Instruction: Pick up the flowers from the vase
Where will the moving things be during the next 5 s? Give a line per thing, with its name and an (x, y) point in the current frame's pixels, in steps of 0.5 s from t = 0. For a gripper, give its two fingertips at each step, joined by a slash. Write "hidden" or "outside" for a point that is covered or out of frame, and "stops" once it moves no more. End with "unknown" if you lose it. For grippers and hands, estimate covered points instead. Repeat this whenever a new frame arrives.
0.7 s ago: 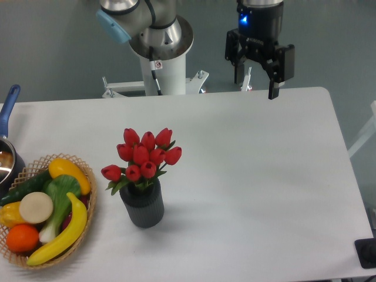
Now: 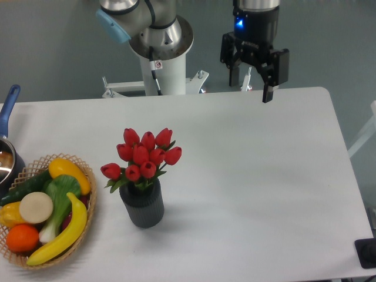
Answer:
gripper: (264, 101)/(233, 86) (249, 111)/(214, 99) (235, 121)/(200, 110) (228, 127)/(198, 115) (220, 154)/(191, 136) (196, 167)/(169, 145) (178, 167)/(152, 143) (162, 176)/(138, 150) (157, 182)/(135, 156) (153, 188)/(131, 161) (148, 189)/(127, 161)

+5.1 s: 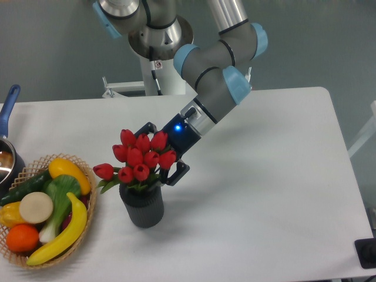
red tulip bouquet: (137, 164) (133, 165) (130, 165) (131, 164) (133, 160) (138, 149) (138, 140) (143, 131) (150, 123) (163, 115) (177, 110)
gripper: (148, 189)/(127, 161) (141, 188)/(126, 168) (137, 186)/(126, 170) (137, 186)/(125, 170) (141, 182)/(127, 165) (148, 171)/(131, 155) (146, 162)/(128, 146) (149, 156)/(130, 139) (156, 148)/(134, 131) (168, 140)/(145, 122) (179, 136)/(155, 118)

